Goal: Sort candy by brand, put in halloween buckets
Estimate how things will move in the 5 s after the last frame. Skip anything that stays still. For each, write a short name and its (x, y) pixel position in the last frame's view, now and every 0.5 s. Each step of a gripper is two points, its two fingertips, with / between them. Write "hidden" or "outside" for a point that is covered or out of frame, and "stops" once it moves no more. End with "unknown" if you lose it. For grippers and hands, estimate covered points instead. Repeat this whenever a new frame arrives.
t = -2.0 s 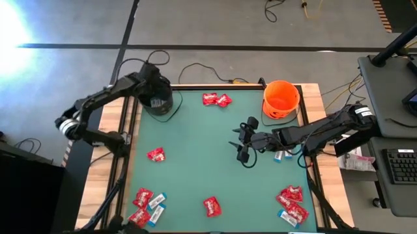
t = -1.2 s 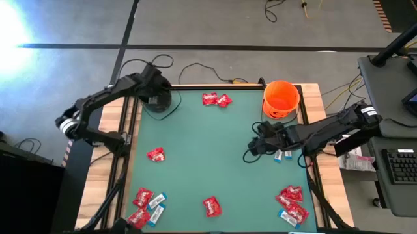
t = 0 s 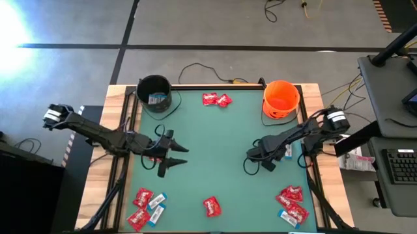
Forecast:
blue and white candy bar: hidden hidden hidden hidden hidden hidden hidden (224, 151) (195, 123) (166, 94) hidden
robot's left gripper: (189, 152)/(187, 161) (197, 151)/(197, 161) (202, 159)/(202, 170) (202, 159)/(203, 172) (213, 161)/(214, 174) (225, 160)/(228, 172) (226, 155)/(230, 165) (226, 159)/(227, 162) (207, 140)/(208, 143) (162, 95)/(166, 97) (152, 87)/(156, 89)
robot's right gripper: (278, 155)/(278, 155) (241, 162)/(241, 162) (243, 166)/(243, 166) (229, 167)/(229, 167) (223, 166)/(223, 166) (240, 161)/(240, 161) (243, 159)/(243, 159) (241, 159)/(241, 159) (239, 158)/(239, 157) (239, 154)/(239, 154) (251, 140)/(252, 139)

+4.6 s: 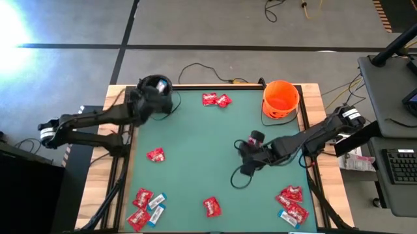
blue and white candy bar: (160, 88) hidden hidden hidden hidden (153, 97) stops
blue and white candy bar: hidden (288, 150) (288, 150) (288, 150) (278, 155) (249, 165) (219, 169) (219, 169) (221, 168) (226, 167) (227, 163)
robot's left gripper: (156, 90)/(160, 92) (152, 87)/(155, 88) (151, 85)/(158, 88) (163, 90)/(172, 97) (176, 117)/(180, 130) (190, 128)/(193, 142) (202, 149)/(201, 162) (220, 162)/(215, 173) (221, 168)/(214, 176) (228, 167)/(222, 174) (227, 161)/(225, 164)
robot's right gripper: (241, 150)/(241, 150) (255, 142)/(256, 139) (278, 142)/(281, 137) (289, 144)/(290, 142) (286, 153)/(286, 153) (245, 161)/(245, 160) (228, 167)/(228, 167) (237, 169)/(237, 168) stops

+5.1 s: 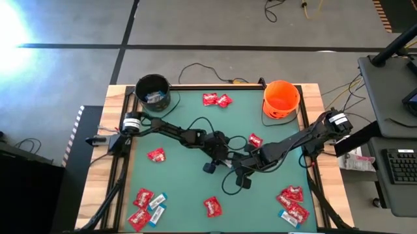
blue and white candy bar: (227, 162) (215, 152) (189, 119) (167, 90) hidden hidden (154, 97) stops
blue and white candy bar: (157, 201) (157, 201) (157, 201) (157, 201) (157, 201) (157, 201) (157, 201) hidden hidden hidden (184, 159)
blue and white candy bar: (156, 215) (156, 215) (156, 215) (156, 215) (156, 215) (156, 215) (156, 215) (157, 214) (157, 213) (171, 195) (186, 175)
robot's left gripper: (227, 161)/(225, 164) (216, 155)/(216, 156) (198, 133)/(198, 133) (163, 86)/(163, 86) (155, 86)/(155, 86) (154, 86)/(159, 88) (173, 130)/(174, 138) (162, 186)/(163, 194) (157, 206)/(160, 213) (165, 194)/(168, 201) (194, 164)/(196, 170)
robot's right gripper: (238, 169)/(238, 169) (239, 171)/(239, 171) (237, 169)/(237, 169) (232, 169)/(232, 169) (232, 170)/(232, 170) (232, 170)/(232, 170) (230, 169)/(230, 169) (218, 162)/(218, 162) (214, 153)/(214, 153) (216, 158)/(216, 158) (221, 167)/(221, 167)

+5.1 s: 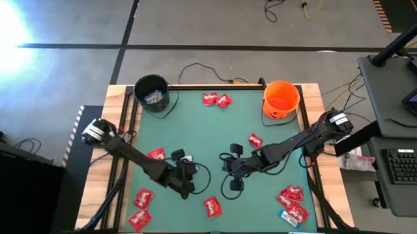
blue and white candy bar: (190, 170) (191, 171) (191, 166) (192, 168) (193, 168) (195, 166) (190, 164) (176, 118) hidden hidden hidden
robot's left gripper: (194, 164)/(195, 169) (193, 171)/(196, 177) (194, 167)/(199, 176) (187, 160)/(192, 168) (190, 162)/(195, 171) (193, 165)/(197, 170) (190, 164)/(192, 167) (176, 117)/(178, 120) (151, 90)/(155, 91) (152, 94)/(159, 97) (154, 88)/(164, 95)
robot's right gripper: (223, 169)/(223, 169) (223, 170)/(223, 169) (223, 168)/(223, 168) (222, 164)/(222, 164) (221, 161)/(221, 161) (221, 161)/(221, 161) (221, 161)/(221, 161) (222, 162)/(222, 162) (227, 168)/(227, 168) stops

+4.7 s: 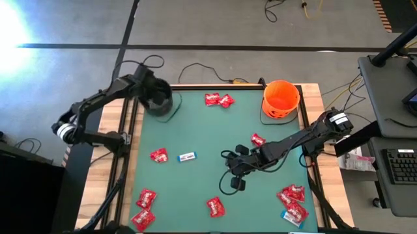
blue and white candy bar: (187, 157) (187, 157) (187, 157) (187, 157) (187, 156) (184, 154) hidden hidden hidden hidden (160, 106)
robot's left gripper: (150, 91)/(159, 96) (163, 97)/(171, 106) (185, 143)/(188, 157) (188, 149)/(192, 162) (189, 150)/(193, 161) (187, 153)/(188, 157) (184, 130)/(185, 133) (157, 95)/(160, 98) (151, 96)/(158, 99) (163, 91)/(170, 97) (188, 121)/(186, 134)
robot's right gripper: (228, 171)/(228, 171) (227, 169)/(227, 169) (227, 168)/(227, 168) (227, 168)/(227, 168) (227, 169)/(227, 169) (232, 170)/(232, 170) (237, 169)/(237, 168) (239, 175)/(239, 174) (240, 177)/(240, 177) (250, 172)/(250, 172) (254, 184)/(254, 184)

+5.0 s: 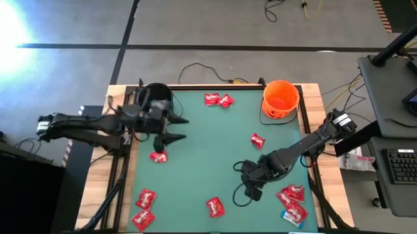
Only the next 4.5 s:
blue and white candy bar: (292, 219) (292, 219) (291, 219) (291, 219) hidden (231, 166) (231, 165) (231, 164) (229, 162) (220, 150)
robot's left gripper: (188, 121)/(186, 134) (199, 135)/(198, 147) (200, 141)/(200, 154) (203, 151)/(202, 165) (214, 165)/(212, 177) (222, 164)/(221, 176) (228, 154)/(229, 168) (229, 157)/(232, 170) (226, 156)/(228, 160) (221, 150)/(222, 153)
robot's right gripper: (254, 184)/(254, 184) (280, 215)/(281, 214) (293, 223)/(293, 223) (289, 223)/(289, 223) (250, 194)/(250, 194) (229, 163)/(229, 163) (238, 160)/(238, 160) (241, 157)/(241, 157) (244, 160)/(244, 160) (253, 159)/(253, 159)

